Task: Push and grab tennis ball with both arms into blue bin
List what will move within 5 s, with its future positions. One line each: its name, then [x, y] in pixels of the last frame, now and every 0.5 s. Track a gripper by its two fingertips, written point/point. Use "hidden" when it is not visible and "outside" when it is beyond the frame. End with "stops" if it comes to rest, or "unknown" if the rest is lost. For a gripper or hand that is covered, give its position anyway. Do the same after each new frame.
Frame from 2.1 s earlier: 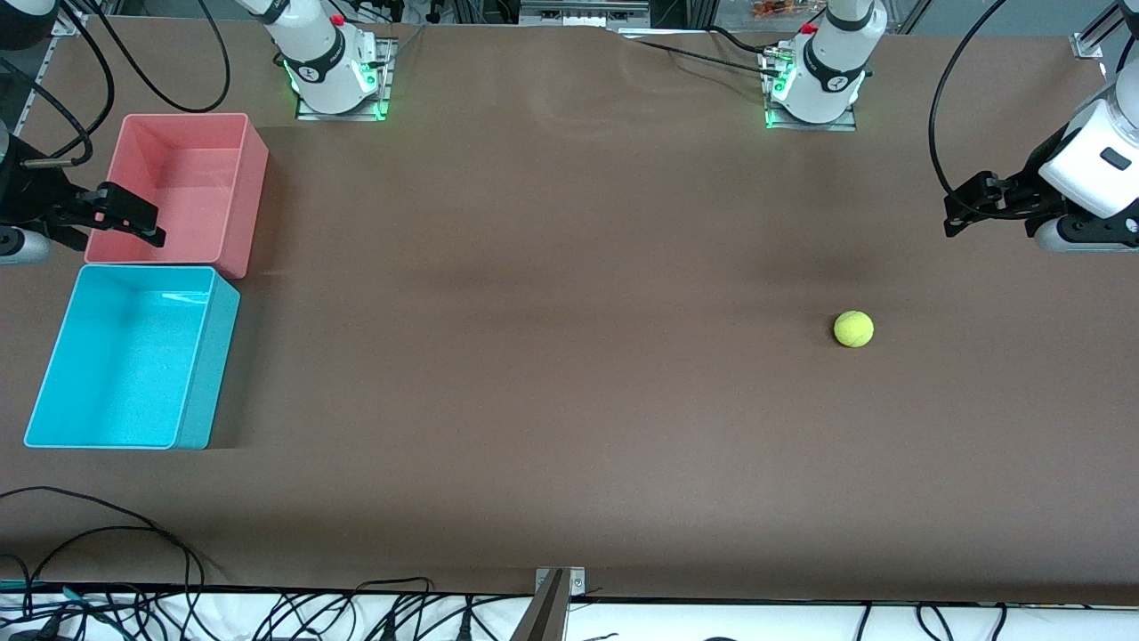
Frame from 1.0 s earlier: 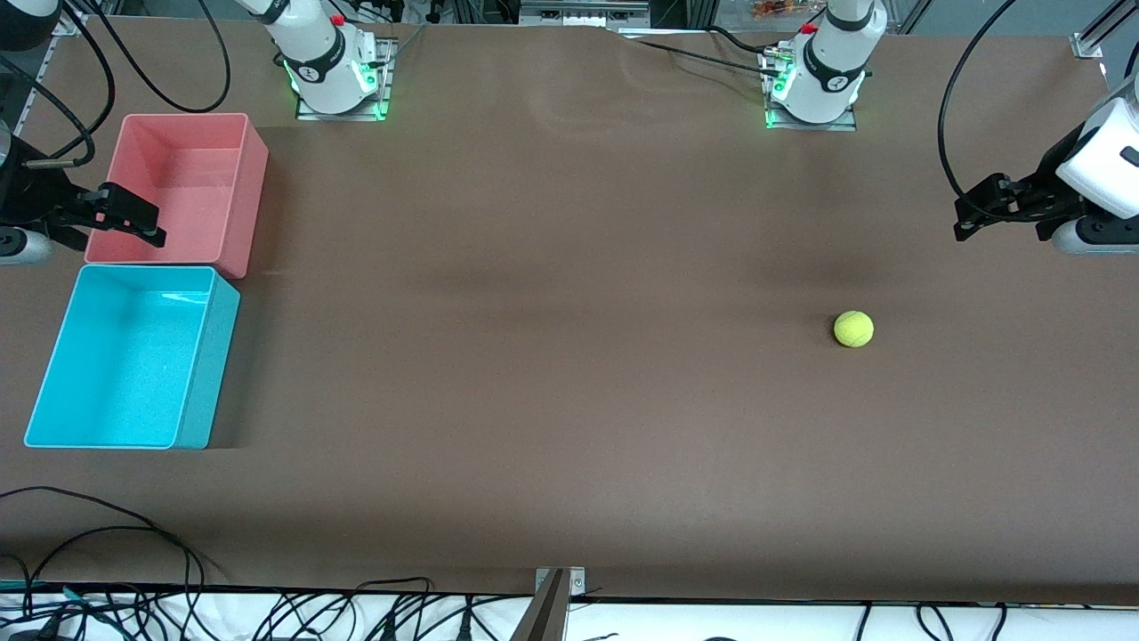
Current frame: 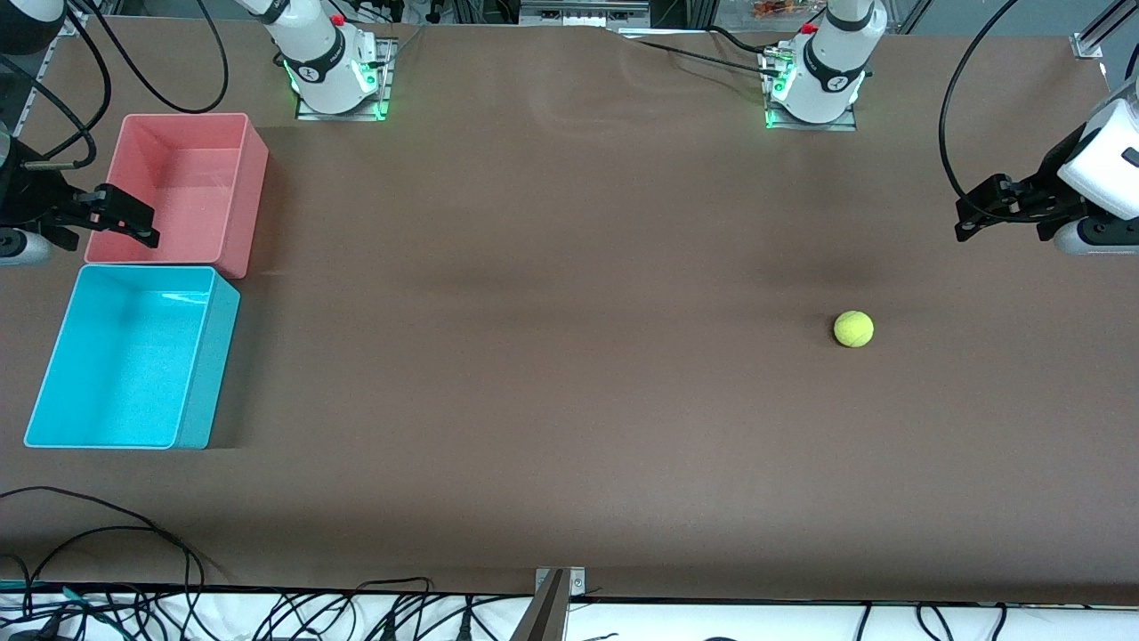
robot's left gripper: [962, 232]/[1036, 232] [962, 233]/[1036, 232] [962, 233]/[1036, 232] [962, 233]/[1036, 233] [962, 233]/[1036, 233] [962, 233]/[1037, 233] [963, 233]/[1038, 233] [963, 233]/[1037, 233] [971, 231]/[1044, 229] [959, 248]/[1028, 245] [953, 277]/[1016, 271]

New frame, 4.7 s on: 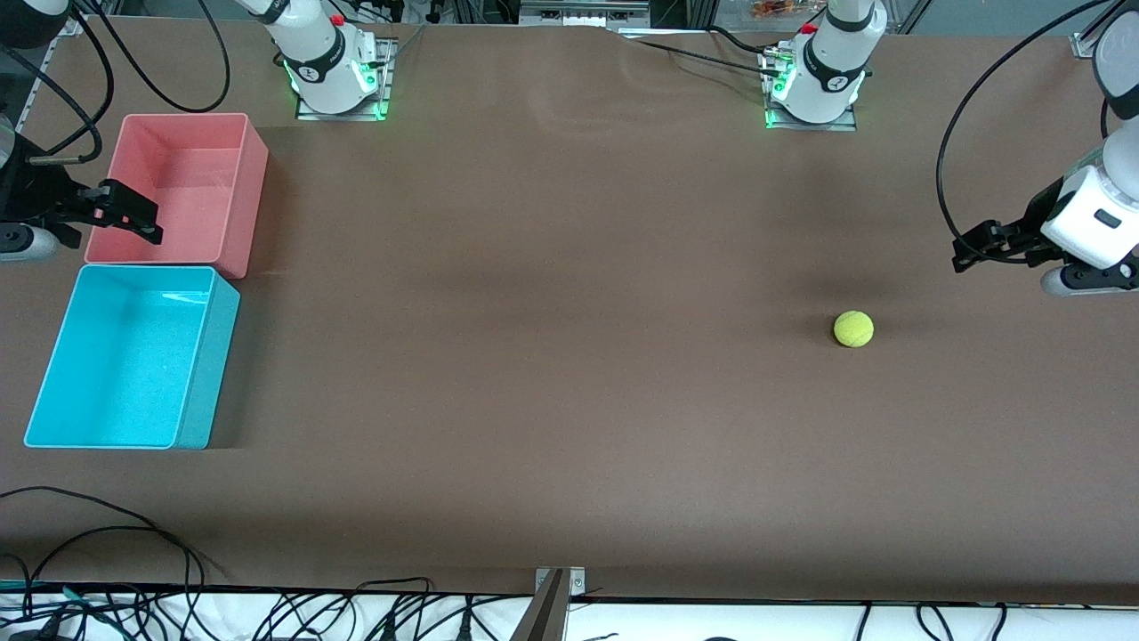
robot's left gripper: [958, 262]/[1025, 258] [941, 285]/[1002, 280] [920, 295]/[976, 290] [897, 313]/[949, 308] [881, 313]/[927, 310] [883, 315]/[899, 316] [894, 315]/[895, 315] [902, 322]/[902, 323] [890, 325]/[890, 325] [888, 327]/[888, 327] [875, 334]/[875, 335]

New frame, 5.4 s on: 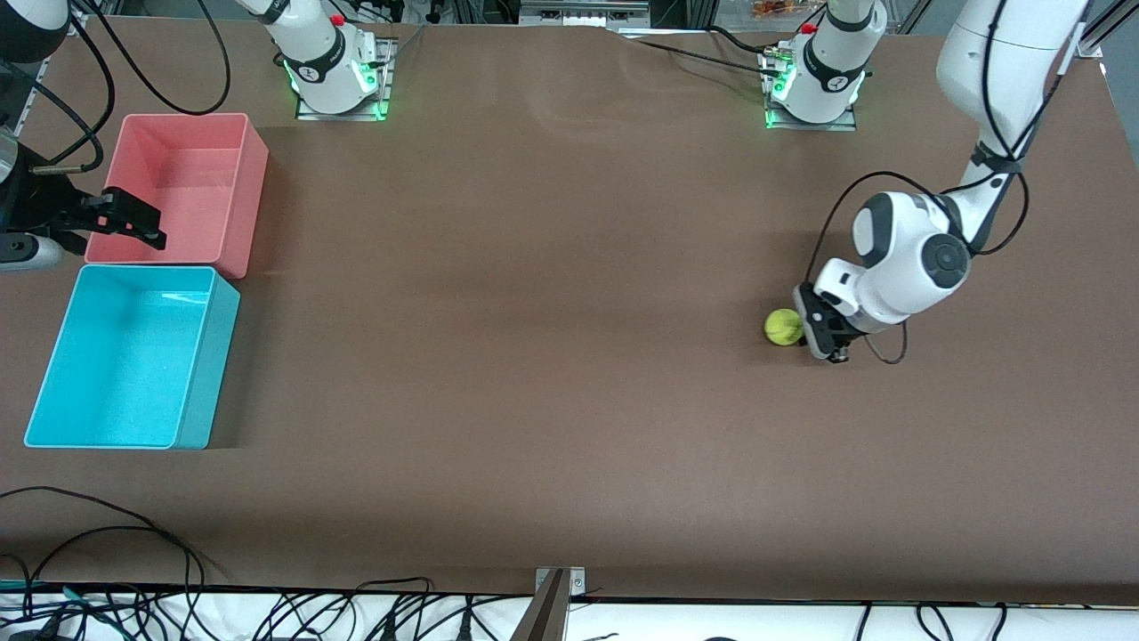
yellow tennis ball: [783, 328] [694, 322] [605, 316] [538, 317] [489, 317] [456, 320] [447, 323] [455, 323] stops
robot's left gripper: [806, 342]/[806, 342] [802, 345]/[802, 346] [821, 351]/[821, 351] [836, 346]/[844, 360] [855, 330]/[882, 371] [887, 322]/[922, 366] [902, 303]/[942, 347] [921, 295]/[967, 338] [946, 276]/[998, 320] [975, 239]/[1037, 279] [1006, 197]/[1081, 230]
robot's right gripper: [87, 248]/[159, 243] [87, 248]/[159, 243] [87, 248]/[159, 243] [87, 248]/[160, 243] [93, 252]/[165, 245] [99, 258]/[170, 250] [107, 261]/[177, 252] [135, 268]/[205, 257] [215, 287]/[280, 272] [336, 327]/[393, 307] [402, 362]/[454, 342]

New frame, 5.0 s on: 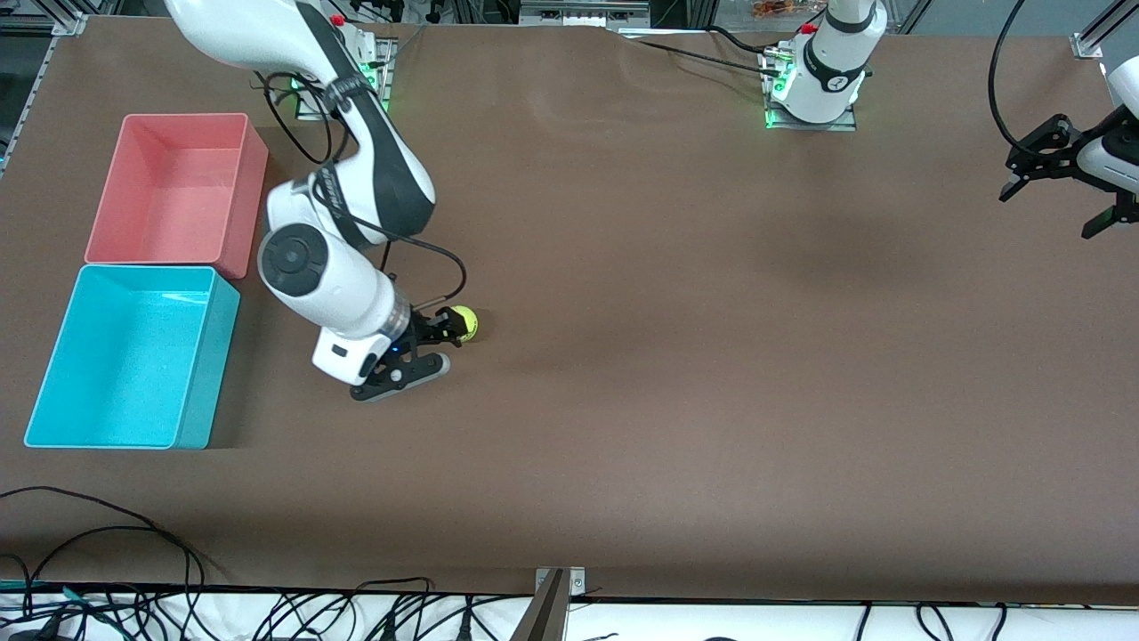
yellow tennis ball: [459, 324] [459, 324] [459, 324] [459, 324] [459, 324] [459, 324] [459, 324] [459, 324] [445, 327] [367, 336] [246, 339]
robot's left gripper: [1006, 197]/[1081, 230] [1024, 153]/[1104, 174] [1003, 159]/[1081, 165] [986, 150]/[1061, 151] [967, 165]/[1039, 166] [944, 169]/[1015, 171] [972, 192]/[1041, 187] [964, 191]/[1034, 188] stops
robot's right gripper: [402, 362]/[454, 342] [424, 357]/[472, 341] [438, 343]/[485, 329] [425, 334]/[470, 321] [430, 333]/[475, 320] [431, 332]/[476, 319] [433, 339]/[476, 326] [439, 338]/[475, 328] [439, 339]/[470, 332] [365, 350]/[401, 342] [224, 354]/[262, 339]

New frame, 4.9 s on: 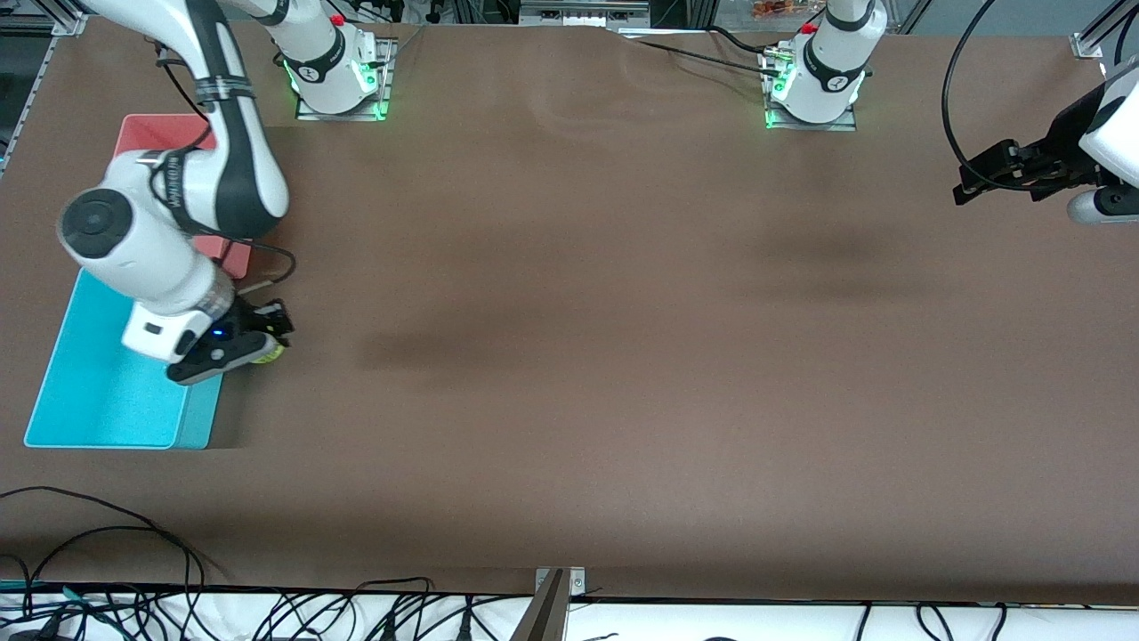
yellow tennis ball: [265, 344] [160, 320] [132, 302] [156, 315] [163, 320] [170, 324] stops
robot's right gripper: [244, 357]/[282, 343] [143, 334]/[180, 315] [121, 317]/[153, 297] [151, 329]/[179, 309] [160, 333]/[187, 314] [160, 338]/[188, 318] [150, 350]/[188, 319] [141, 359]/[180, 324] [146, 361]/[186, 324] [133, 353]/[176, 317] [127, 344]/[180, 312]

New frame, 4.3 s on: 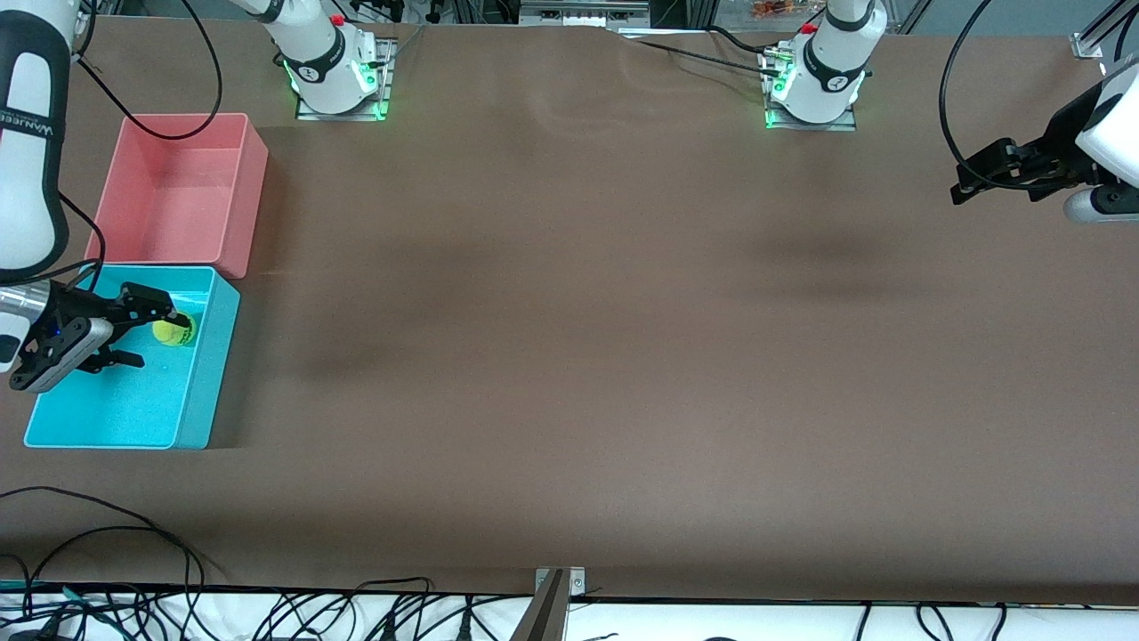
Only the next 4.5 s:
robot's right gripper: [143, 360]/[185, 323] [121, 351]/[169, 317] [137, 334]/[195, 306] [109, 306]/[174, 287] [88, 286]/[160, 275] [57, 267]/[131, 263] [77, 267]/[147, 265] [70, 264]/[141, 262] [53, 238]/[127, 237] [44, 231]/[119, 230]

